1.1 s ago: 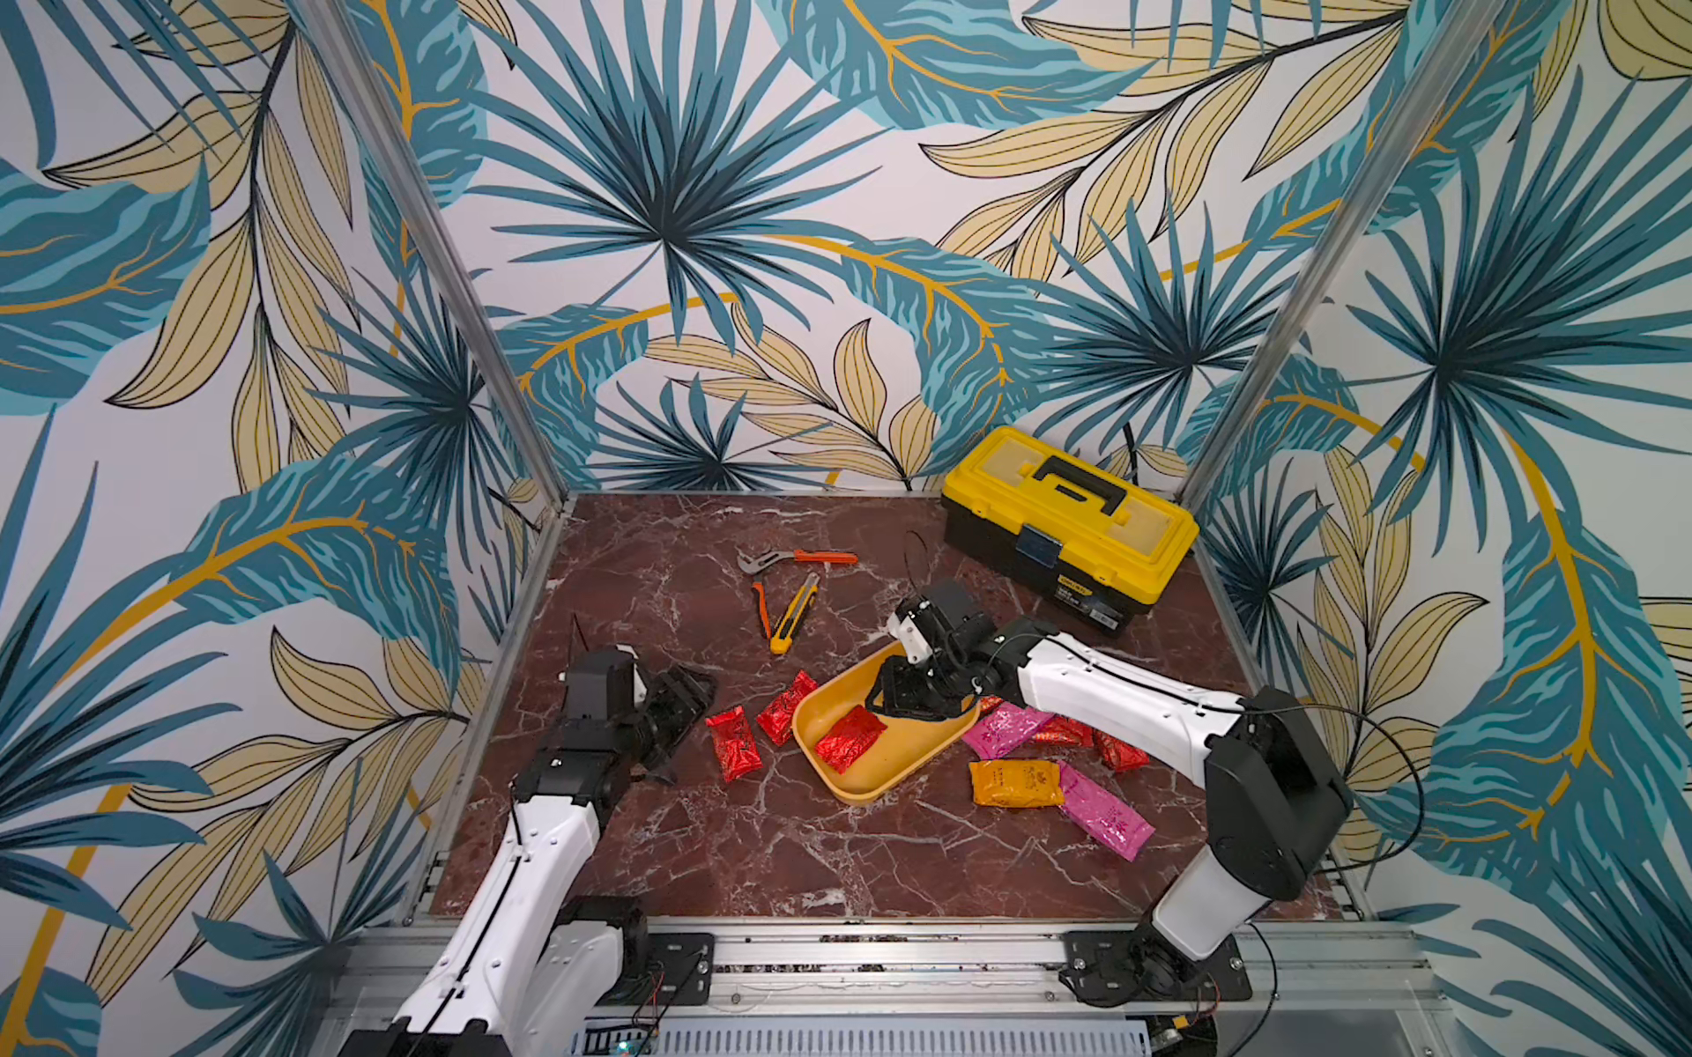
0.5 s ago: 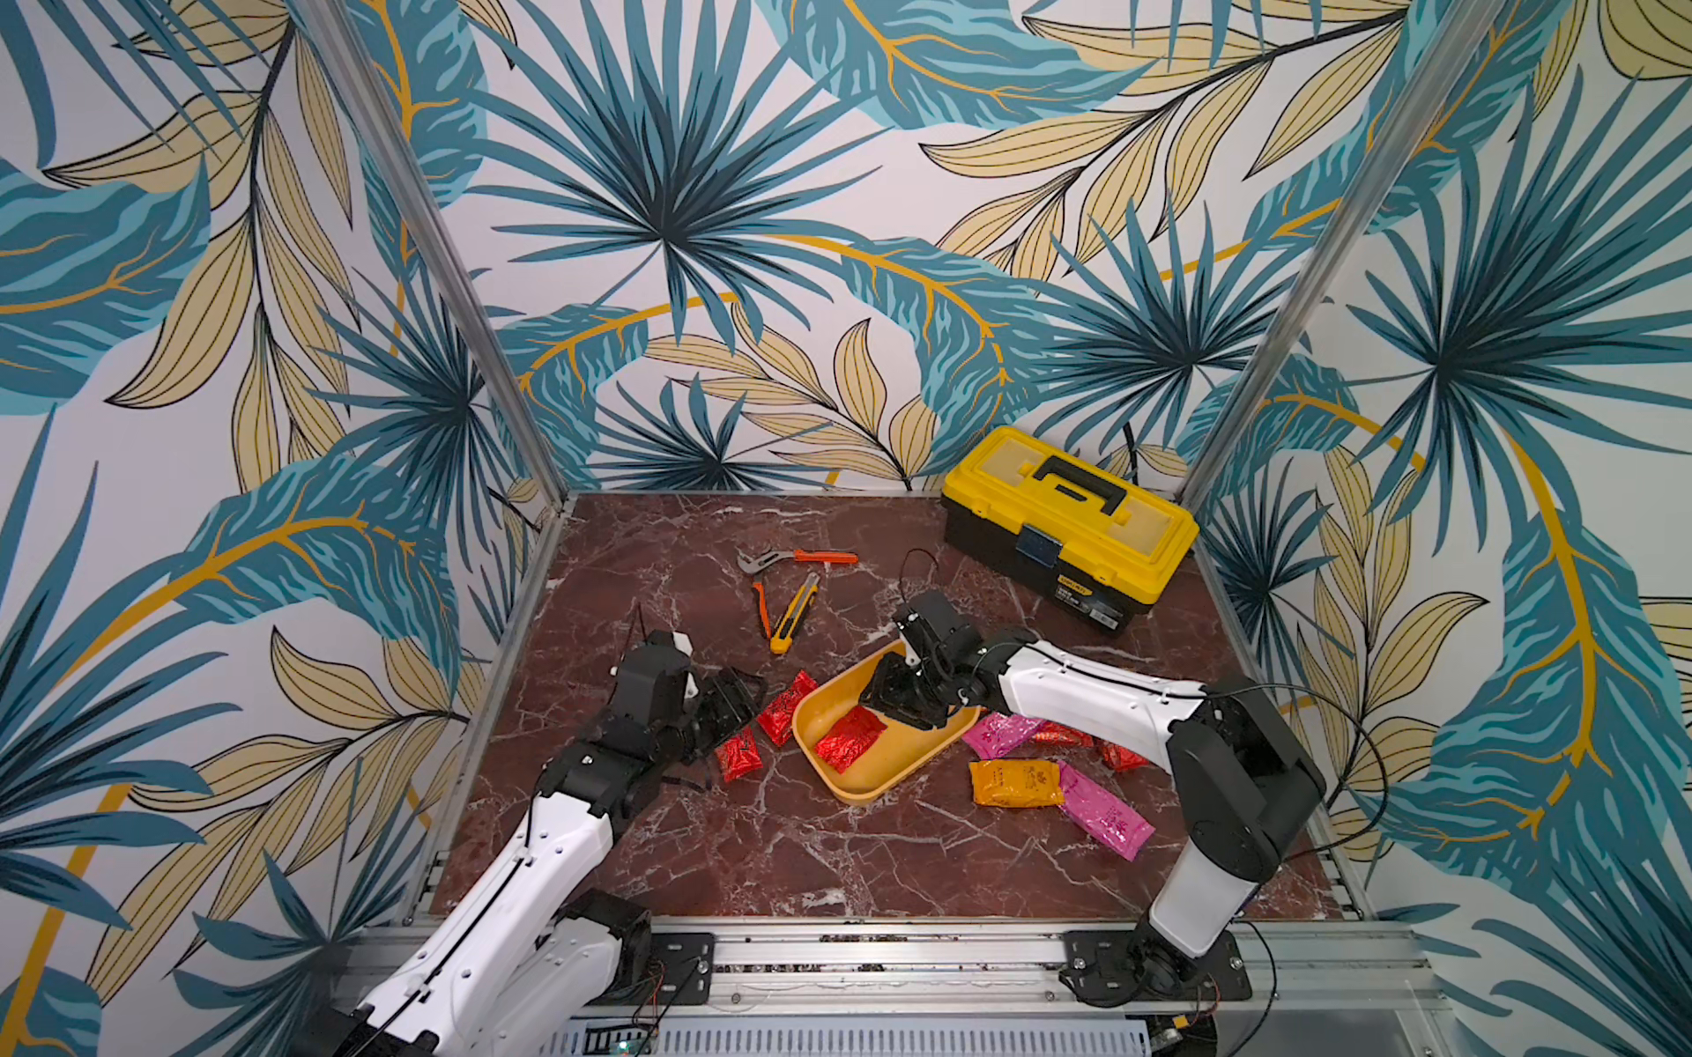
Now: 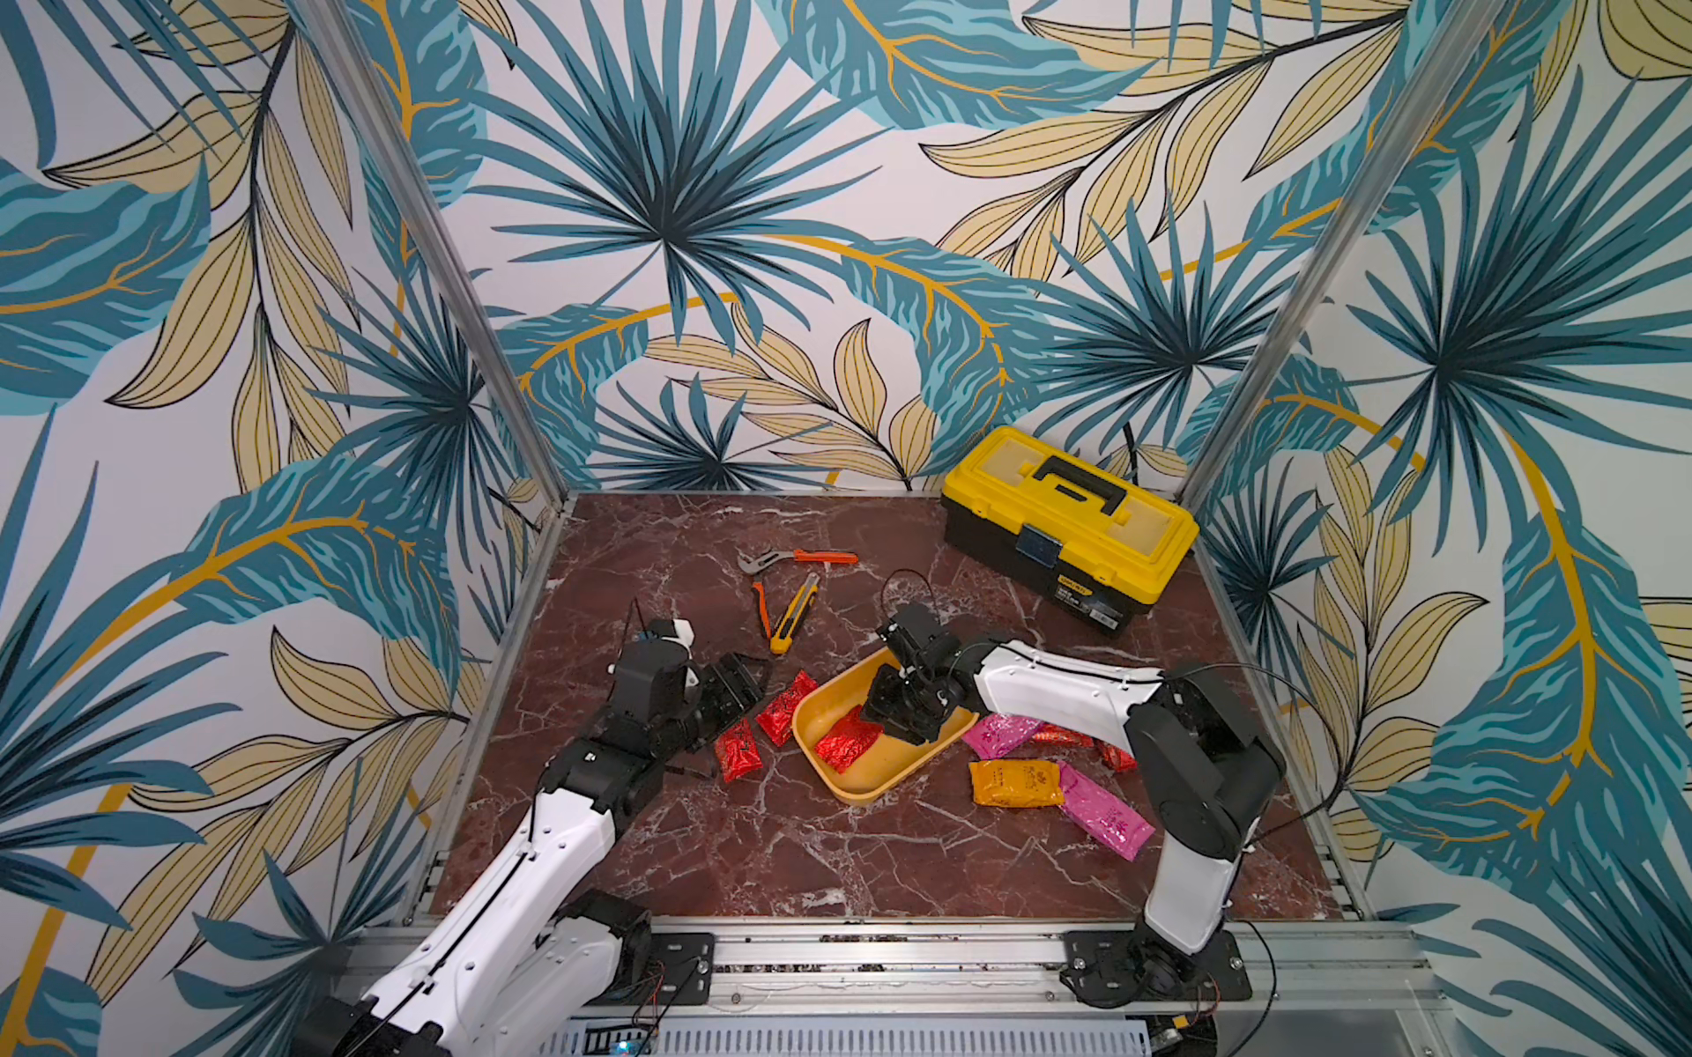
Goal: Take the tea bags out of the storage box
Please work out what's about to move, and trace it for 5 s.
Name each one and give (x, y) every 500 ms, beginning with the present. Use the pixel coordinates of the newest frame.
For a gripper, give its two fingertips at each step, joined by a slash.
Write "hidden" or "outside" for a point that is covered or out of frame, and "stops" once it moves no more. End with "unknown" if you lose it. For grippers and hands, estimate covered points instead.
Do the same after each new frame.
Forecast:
red tea bag: (849, 740) (846, 740) (846, 744) (847, 739) (853, 694) (797, 696) (751, 750) (765, 761) stops
robot's left gripper: (740, 692)/(771, 665) (746, 688)/(777, 660) (747, 688)/(778, 661) (746, 690)/(777, 662) (747, 682)/(781, 654) (642, 646)/(672, 604) (630, 662)/(654, 618) (635, 671)/(660, 626) (655, 621)/(707, 582) (637, 565)/(704, 539) (599, 645)/(671, 623)
robot's right gripper: (861, 715)/(885, 729) (860, 720)/(879, 733) (862, 721)/(864, 721) (860, 714)/(861, 715) (884, 658)/(885, 659) (775, 661)/(777, 662) (740, 707)/(741, 707) (738, 702)/(758, 700) (797, 616)/(847, 605) (946, 593)/(1028, 574) (1081, 618)/(1157, 629)

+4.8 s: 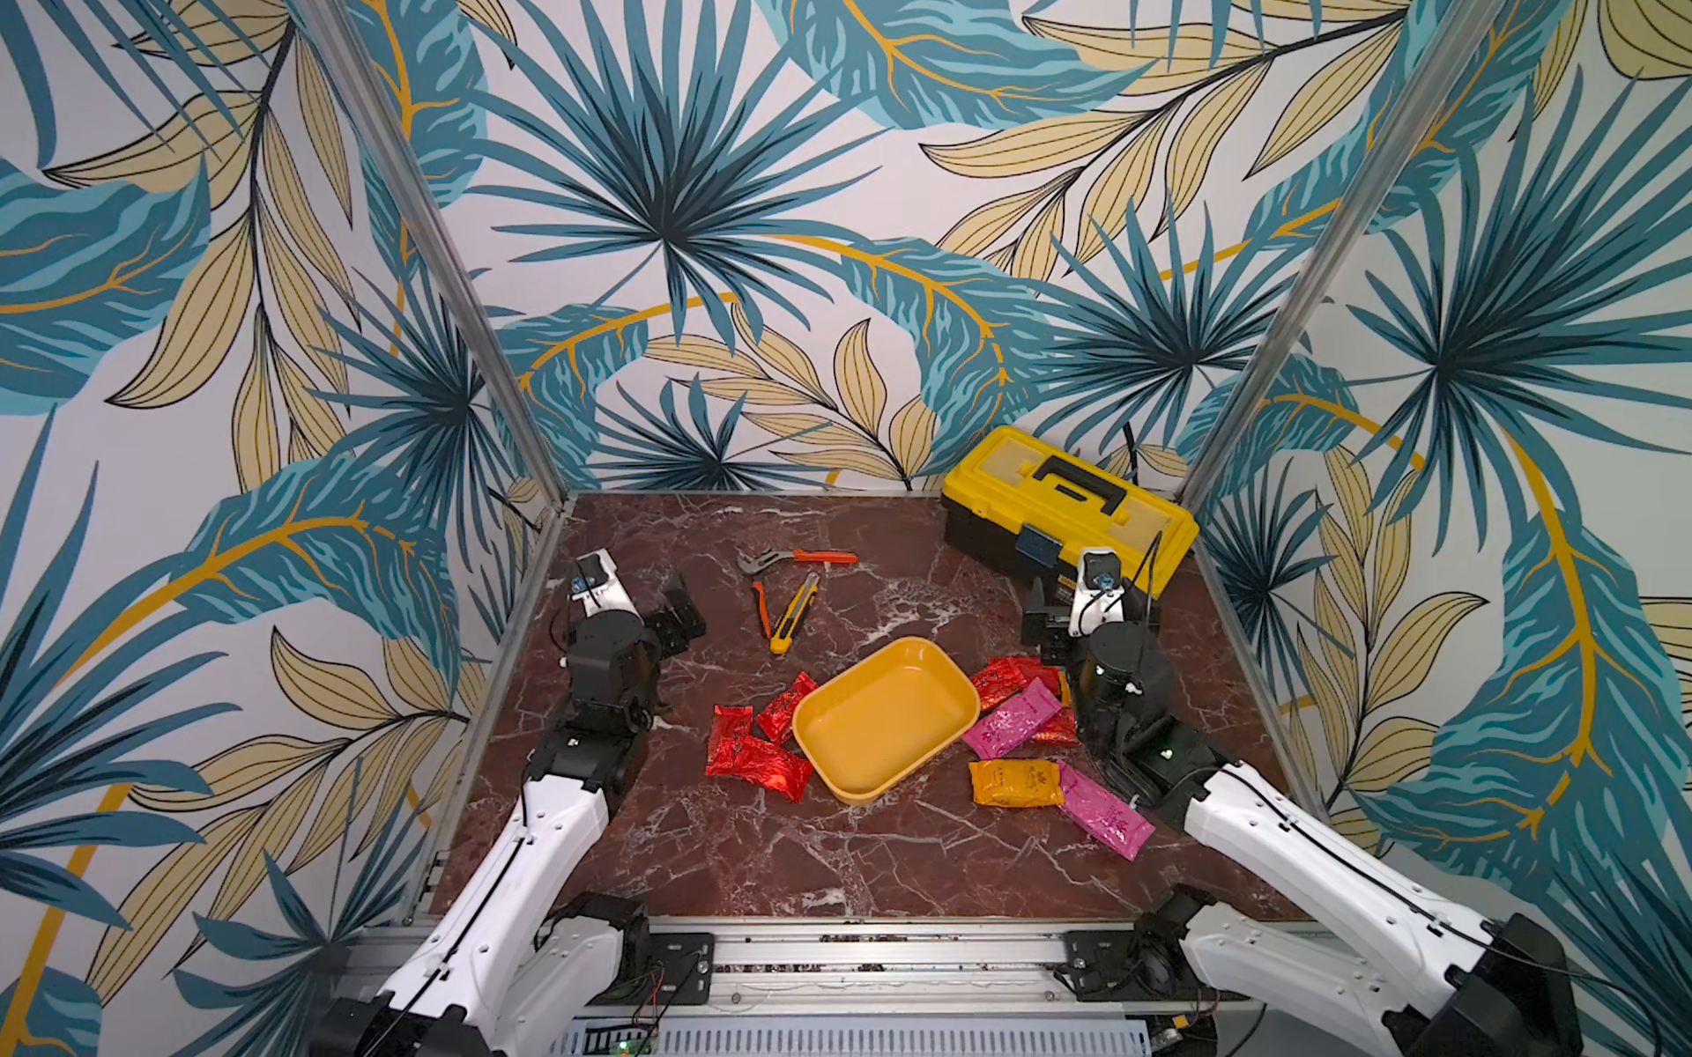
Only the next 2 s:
robot's left gripper: (606, 603)/(677, 578) (604, 649)/(675, 636) stops
robot's right gripper: (1040, 583)/(1122, 583) (1103, 657)/(1174, 675) (1070, 633)/(1138, 641) (1069, 626)/(1135, 635) unknown

